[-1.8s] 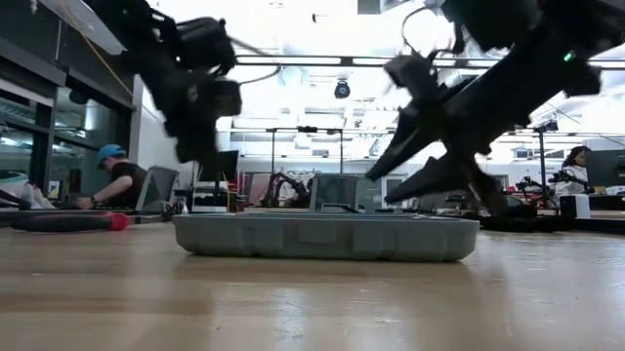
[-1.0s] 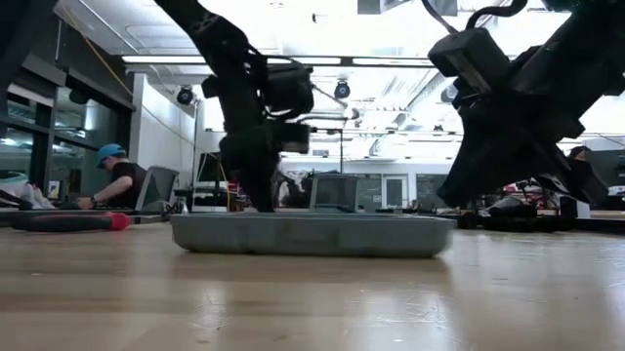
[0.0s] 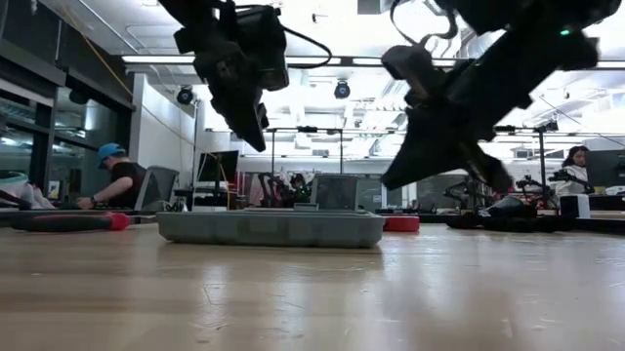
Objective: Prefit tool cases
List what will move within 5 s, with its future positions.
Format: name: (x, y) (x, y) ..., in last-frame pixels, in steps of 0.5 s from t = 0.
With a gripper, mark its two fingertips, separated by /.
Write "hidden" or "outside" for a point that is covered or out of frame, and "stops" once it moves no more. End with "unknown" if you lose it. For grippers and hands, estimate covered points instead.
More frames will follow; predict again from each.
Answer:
gray plastic tool case: (271, 228) (271, 228) (271, 228) (283, 228) (292, 228) (293, 228) (293, 228) (293, 228) (293, 228) (293, 228) (288, 228)
robot's left gripper: (262, 150)/(262, 150) (256, 171)/(256, 171) (257, 172)/(257, 172) (256, 172)/(256, 172) (247, 174)/(247, 174) (222, 208)/(222, 208) (212, 204)/(212, 204) (239, 204)/(233, 197) (251, 201)/(244, 202) (235, 232)/(227, 233) (228, 242)/(226, 242)
robot's right gripper: (385, 186)/(385, 186) (369, 186)/(369, 186) (370, 200)/(370, 200) (378, 233)/(378, 233) (379, 236)/(379, 236) (380, 236)/(380, 236) (380, 237)/(380, 237) (380, 236)/(380, 236) (380, 236)/(380, 236) (380, 236)/(380, 236) (371, 228)/(371, 228)

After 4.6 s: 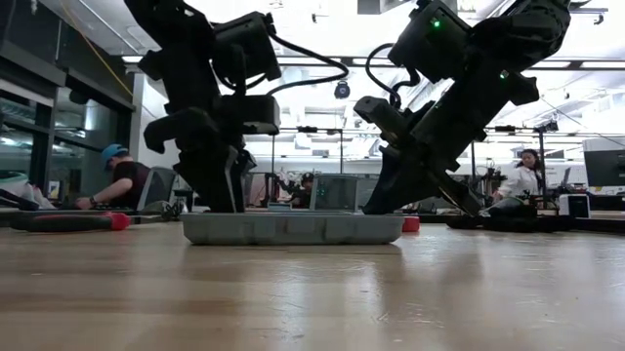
gray plastic tool case: (293, 228) (287, 227) (280, 227) (276, 226) (274, 226) (274, 226) (291, 225) (297, 225) stops
red-handled claw hammer: (283, 214) (280, 214) (277, 214) (275, 214) (273, 214) (273, 214) (289, 214) (296, 214) (303, 207) stops
red tape measure: (398, 223) (398, 223) (398, 223) (398, 223) (398, 223) (398, 223) (412, 224) (419, 224) stops
robot's left gripper: (231, 238)/(223, 239) (229, 237)/(227, 237) (242, 209)/(242, 209) (247, 206)/(247, 206) (246, 206)/(240, 202) (248, 210)/(235, 217) (255, 224)/(249, 240) (254, 242)/(251, 247) (263, 224)/(262, 226) (271, 173)/(271, 173) (271, 143)/(271, 143)
robot's right gripper: (380, 236)/(380, 236) (367, 220)/(367, 220) (353, 147)/(353, 147) (346, 192)/(346, 192) (356, 234)/(356, 234) (356, 234)/(356, 234) (356, 234)/(356, 234) (358, 234)/(358, 234) (339, 181)/(339, 181) (341, 103)/(341, 103) (360, 115)/(360, 115)

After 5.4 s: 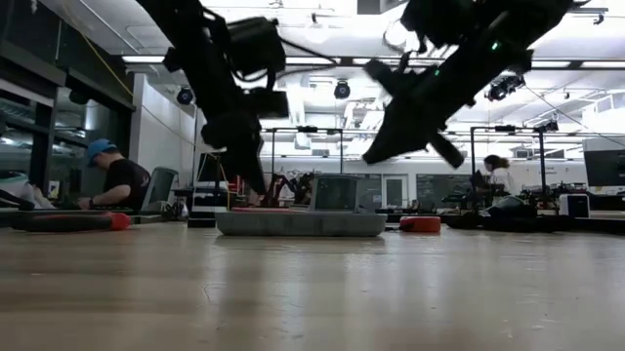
gray plastic tool case: (301, 223) (296, 223) (288, 223) (295, 223) (303, 223) stops
red-handled claw hammer: (303, 211) (298, 209) (292, 209) (297, 209) (303, 210) (292, 187) (242, 154) (158, 167) (128, 204) (122, 216) (122, 216)
robot's left gripper: (266, 194)/(266, 194) (266, 197)/(266, 198) (274, 195)/(267, 200) (272, 223)/(265, 241) (266, 237)/(264, 241) (271, 205)/(271, 206) (221, 151)/(220, 151) (128, 171)/(128, 172) (113, 179)/(112, 185) (115, 180)/(114, 185) (147, 185)/(149, 187)
robot's right gripper: (365, 163)/(365, 163) (357, 229)/(357, 229) (357, 232)/(357, 232) (358, 233)/(358, 233) (356, 231)/(356, 231) (336, 142)/(336, 142) (346, 90)/(346, 90) (353, 108)/(353, 108) (355, 111)/(355, 111) (356, 112)/(356, 112) (362, 122)/(362, 122)

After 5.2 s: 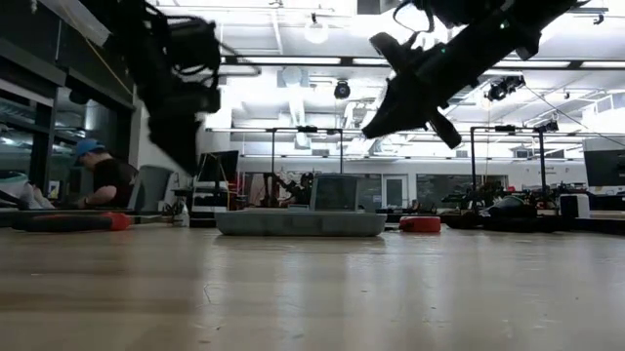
gray plastic tool case: (301, 223) (301, 223) (301, 223) (293, 224) (286, 224) (280, 224) (278, 224) (279, 224) (280, 225) (285, 226) (291, 226)
silver metal wrench: hidden hidden hidden hidden hidden (250, 206) (250, 206) (234, 196) (194, 173) (172, 187) (155, 210)
robot's left gripper: (196, 176)/(200, 174) (229, 198)/(230, 197) (225, 209)/(226, 208) (240, 191)/(241, 190) (244, 189)/(244, 188) (241, 191)/(236, 192) (240, 212)/(230, 218) (235, 210)/(234, 211) (191, 171)/(190, 171) (118, 167)/(119, 169) (123, 168)/(124, 171)
robot's right gripper: (365, 136)/(365, 136) (335, 189)/(335, 189) (323, 223)/(323, 223) (315, 211)/(315, 211) (322, 231)/(322, 231) (315, 242)/(315, 242) (313, 241)/(313, 241) (313, 242)/(313, 242) (318, 242)/(318, 242) (320, 241)/(320, 241) (326, 227)/(326, 227)

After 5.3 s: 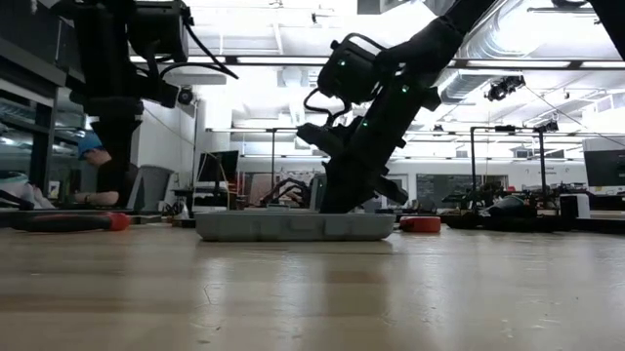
robot's left gripper: (127, 168)/(128, 171) (127, 168)/(128, 171) (127, 168)/(128, 171) (127, 168)/(128, 171) (127, 168)/(128, 171) (127, 168)/(128, 171) (127, 168)/(128, 171) (181, 157)/(186, 157) (227, 132)/(234, 126) (240, 121)/(248, 112) (240, 144)/(247, 134)
robot's right gripper: (321, 222)/(321, 222) (322, 115)/(322, 115) (333, 115)/(333, 115) (335, 117)/(335, 117) (335, 117)/(335, 117) (338, 122)/(338, 122) (344, 127)/(344, 127) (345, 121)/(345, 121) (355, 155)/(355, 155) (354, 203)/(354, 203) (356, 207)/(356, 207)

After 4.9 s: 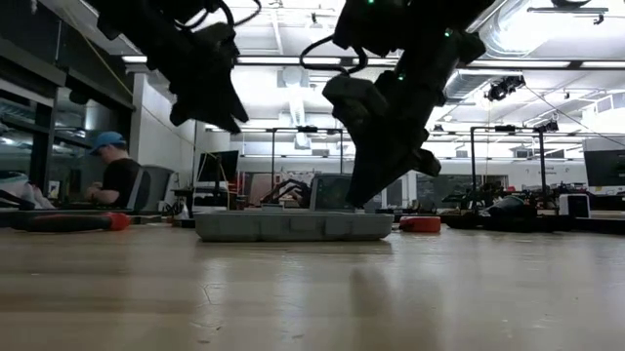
gray plastic tool case: (294, 226) (287, 226) (280, 225) (276, 225) (280, 224) stops
red-handled screwdriver: hidden hidden hidden (303, 224) (394, 223) (406, 222) (502, 227) (518, 227) stops
robot's left gripper: (240, 132)/(248, 122) (245, 166)/(250, 151) (235, 167)/(234, 147) (233, 180)/(235, 150) (237, 186)/(238, 159) (244, 187)/(247, 163) (241, 189)/(244, 166) (246, 189)/(248, 169) (225, 205)/(217, 202) (224, 236)/(215, 237) (217, 244)/(215, 245)
robot's right gripper: (354, 205)/(354, 205) (365, 223)/(365, 223) (342, 240)/(342, 240) (337, 238)/(337, 238) (335, 208)/(335, 208) (380, 226)/(380, 226) (412, 220)/(412, 220) (347, 192)/(347, 192) (325, 182)/(325, 182) stops

